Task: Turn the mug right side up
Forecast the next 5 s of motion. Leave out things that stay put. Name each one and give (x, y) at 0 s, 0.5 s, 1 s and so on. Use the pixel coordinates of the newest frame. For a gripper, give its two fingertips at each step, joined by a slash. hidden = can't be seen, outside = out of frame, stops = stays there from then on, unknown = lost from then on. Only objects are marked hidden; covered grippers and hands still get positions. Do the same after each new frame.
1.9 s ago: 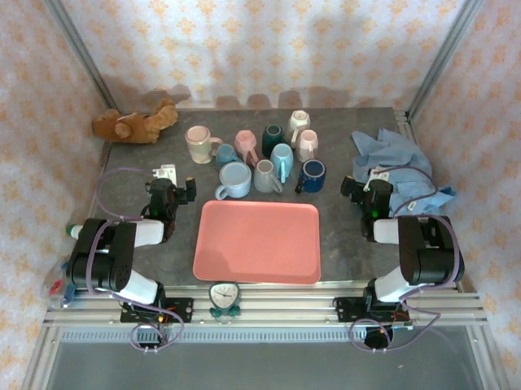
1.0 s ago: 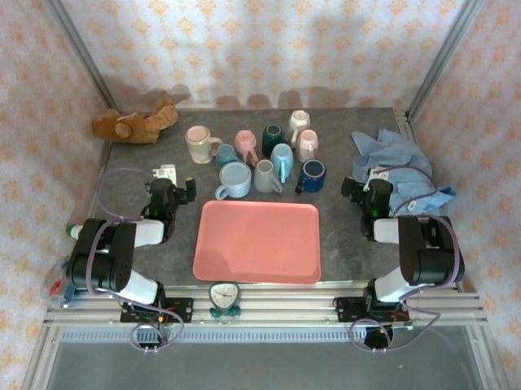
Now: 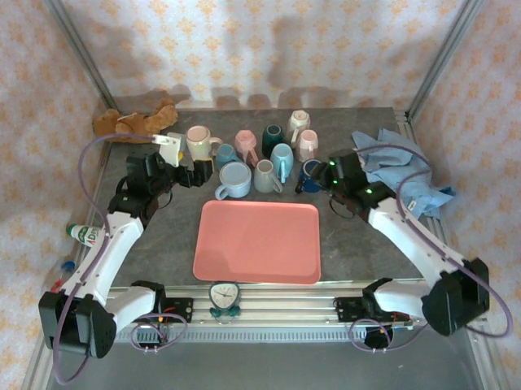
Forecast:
dark blue mug: (312, 176) hidden hidden hidden hidden hidden (307, 158) (292, 142) (273, 119) (267, 108) (266, 108)
robot's left gripper: (182, 153)/(209, 160) (208, 165)/(231, 173) (212, 168)/(233, 177) (213, 170)/(233, 179) (214, 169)/(234, 178) (214, 168)/(234, 176) (211, 168)/(231, 171) (216, 164)/(227, 151) (225, 154)/(222, 137) (242, 145)/(238, 132) (247, 137)/(241, 125)
robot's right gripper: (319, 173)/(332, 183) (302, 176)/(311, 183) (299, 180)/(307, 186) (297, 178)/(306, 184) (300, 179)/(307, 184) (304, 182)/(305, 183) (309, 174)/(310, 175) (286, 153)/(288, 154) (267, 130)/(268, 131) (261, 121)/(262, 122) (261, 122)/(261, 123)

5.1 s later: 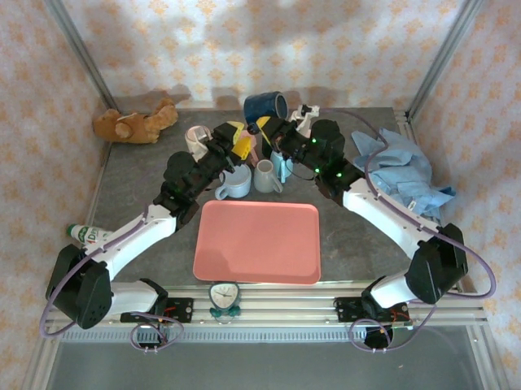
dark blue mug: (265, 109) (263, 110) (262, 110) (261, 111) (259, 112) (260, 111) (262, 109) (264, 111) (256, 118) (266, 150) (282, 189)
robot's left gripper: (248, 136)/(242, 124) (249, 140)/(244, 129) (250, 141)/(246, 130) (249, 134)/(245, 126) (248, 132)/(245, 125) (248, 130)/(247, 128) (250, 128)/(249, 126) (251, 127)/(250, 125) (236, 127)/(237, 125) (252, 165)/(253, 167) (267, 200)/(268, 203)
robot's right gripper: (260, 123)/(260, 124) (258, 124)/(258, 126) (257, 124)/(258, 126) (255, 125)/(255, 127) (254, 126)/(255, 128) (255, 126)/(255, 127) (257, 125)/(258, 127) (256, 126)/(260, 135) (290, 139)/(300, 146) (327, 163)/(341, 171) (329, 183)/(343, 188)

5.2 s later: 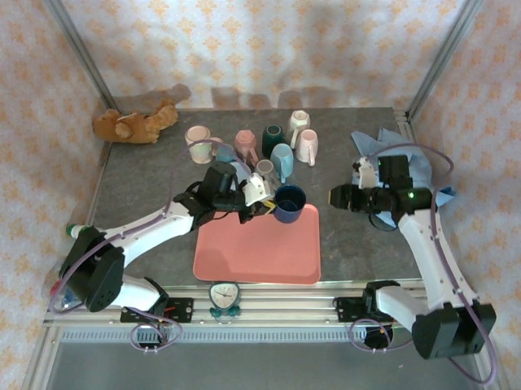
dark blue mug: (288, 204) (295, 209) (301, 210) stops
robot's left gripper: (273, 201)/(273, 204) (283, 209)/(284, 212) (287, 208)/(288, 210) (290, 209)/(291, 211) (292, 205)/(293, 213) (281, 190)/(284, 202) (247, 168)/(255, 181) (241, 174)/(250, 188) (243, 177)/(253, 190) (242, 169)/(253, 180) (240, 168)/(252, 178)
robot's right gripper: (331, 197)/(344, 199) (337, 210)/(352, 208) (338, 208)/(353, 205) (339, 206)/(353, 204) (340, 206)/(355, 204) (341, 197)/(357, 197) (328, 167)/(341, 171) (317, 155)/(328, 157) (312, 155)/(323, 156) (310, 154)/(319, 155) (308, 157)/(315, 157)

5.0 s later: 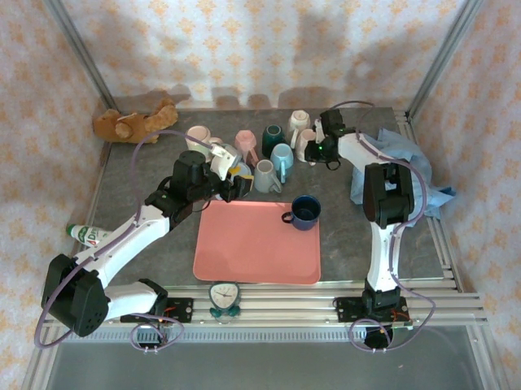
pale pink mug: (307, 146) (306, 144) (308, 144) (312, 144) (313, 128) (297, 119) (286, 115) (279, 114) (277, 112) stops
robot's left gripper: (240, 168)/(252, 178) (242, 169)/(254, 179) (242, 169)/(254, 179) (240, 167)/(252, 176) (238, 160)/(252, 162) (250, 154)/(257, 145) (252, 143)/(251, 133) (259, 144)/(257, 134) (268, 140)/(266, 132) (267, 136)/(266, 130) (265, 131)/(265, 129)
robot's right gripper: (308, 157)/(315, 157) (305, 153)/(312, 153) (309, 154)/(312, 154) (312, 158)/(315, 158) (311, 141)/(314, 142) (296, 136)/(298, 137) (283, 131)/(285, 132) (276, 130)/(277, 131) (275, 129)/(276, 130) (270, 129)/(271, 130) (269, 127)/(270, 128)

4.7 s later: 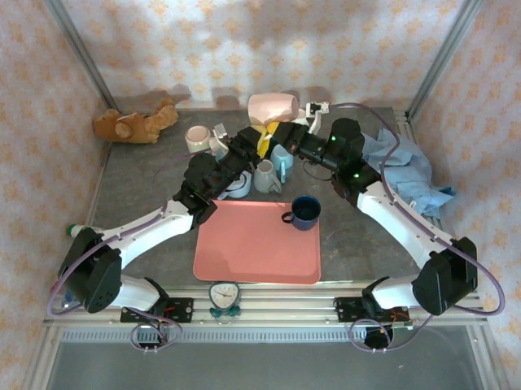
pale pink mug: (273, 110) (274, 110) (273, 115) (259, 127) (265, 170) (267, 197) (269, 202) (273, 202) stops
robot's left gripper: (266, 133)/(264, 128) (266, 131)/(265, 129) (264, 133)/(263, 131) (244, 141)/(246, 141) (246, 178)/(248, 180) (250, 202)/(251, 204) (253, 204)/(255, 206) (259, 204)/(261, 206) (261, 206)/(262, 209) (260, 202)/(266, 212) (240, 184)/(254, 198)
robot's right gripper: (269, 128)/(270, 129) (269, 128)/(270, 129) (267, 130)/(273, 134) (294, 143)/(305, 146) (311, 155)/(325, 155) (316, 184)/(330, 180) (318, 187)/(331, 182) (317, 187)/(331, 182) (317, 187)/(330, 182) (316, 187)/(330, 182) (305, 178)/(317, 179)

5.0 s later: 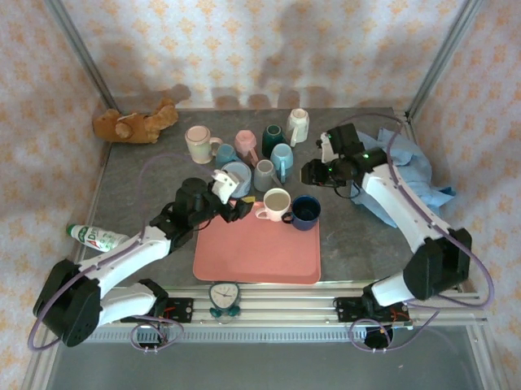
tall light blue mug: (282, 162) (282, 162) (282, 162) (282, 162) (282, 162) (284, 162) (287, 158) (288, 142) (280, 132) (273, 128) (271, 121)
robot's left gripper: (240, 184)/(254, 198) (220, 183)/(236, 194) (221, 189)/(237, 197) (221, 189)/(236, 197) (222, 190)/(237, 198) (221, 190)/(236, 197) (222, 185)/(236, 190) (225, 178)/(237, 176) (230, 167)/(233, 155) (245, 157)/(243, 146) (252, 154)/(248, 144)
robot's right gripper: (304, 177)/(316, 179) (283, 164)/(293, 165) (280, 165)/(289, 166) (279, 168)/(288, 169) (280, 170)/(286, 170) (283, 170)/(286, 170) (287, 168)/(290, 168) (290, 150)/(294, 151) (280, 139)/(282, 140) (270, 141)/(272, 142) (268, 135)/(269, 137)

